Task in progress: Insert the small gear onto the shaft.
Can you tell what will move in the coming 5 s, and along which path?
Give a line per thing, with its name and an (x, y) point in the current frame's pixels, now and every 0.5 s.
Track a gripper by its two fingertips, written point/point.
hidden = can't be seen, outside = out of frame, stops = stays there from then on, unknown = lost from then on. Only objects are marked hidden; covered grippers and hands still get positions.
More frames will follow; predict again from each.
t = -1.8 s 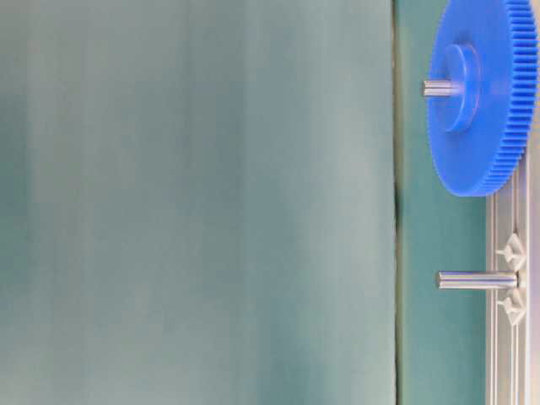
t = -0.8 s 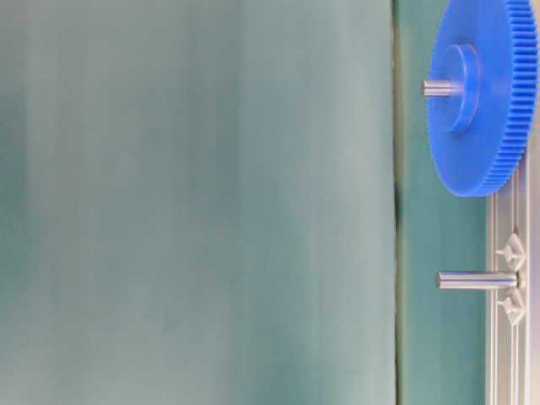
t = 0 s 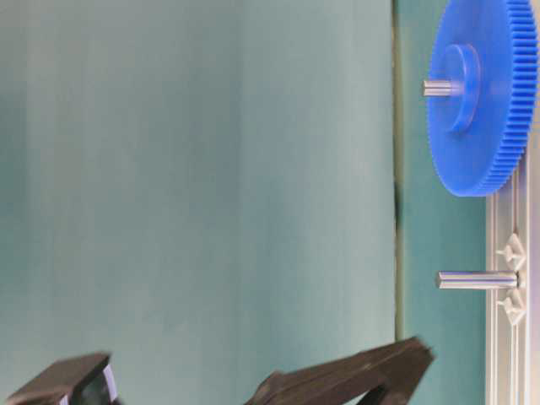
black robot gripper: (431, 355)/(419, 342) (512, 323)/(502, 307) (538, 327)/(538, 312) outside outside outside outside outside outside outside outside

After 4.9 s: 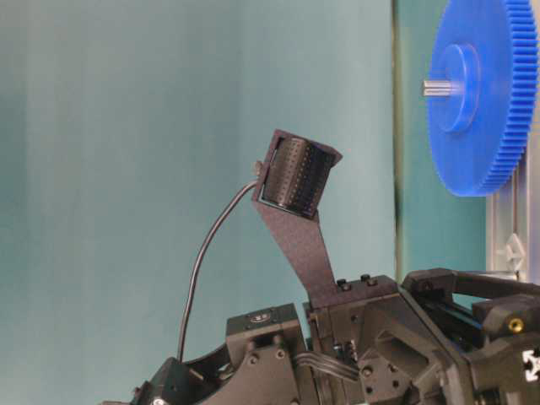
small blue gear: hidden hidden hidden hidden hidden hidden hidden hidden (462, 289) (394, 286) (349, 276)
black robot gripper: outside outside outside outside outside outside outside outside (456, 289)/(429, 285) (383, 283)/(366, 281) (340, 274)/(328, 273)

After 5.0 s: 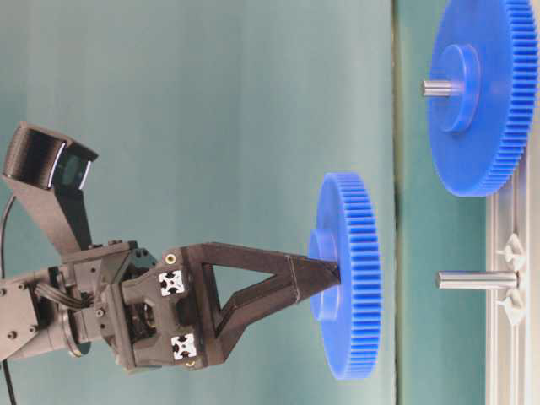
small blue gear: (348, 276) (356, 275) (372, 276) (406, 284) (430, 286) (437, 285) stops
black robot gripper: (339, 273)/(327, 273) (348, 273)/(335, 272) (364, 273)/(349, 272) (399, 280)/(380, 278) (425, 283)/(403, 281) (433, 281)/(410, 279) (435, 275)/(411, 274) (435, 271)/(412, 271) (436, 273)/(412, 273) (439, 278)/(414, 276) (439, 278)/(414, 277)

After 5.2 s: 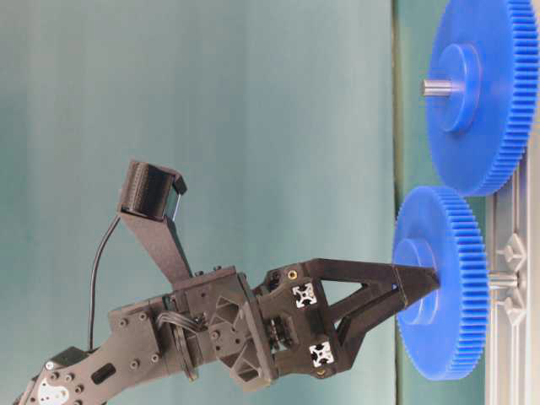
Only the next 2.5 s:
small blue gear: (441, 283) (454, 283) (477, 282) stops
black robot gripper: (439, 278)/(414, 277) (419, 275)/(393, 272) (408, 263)/(382, 264) (392, 264)/(368, 265) (358, 266)/(340, 266) (331, 271)/(317, 269)

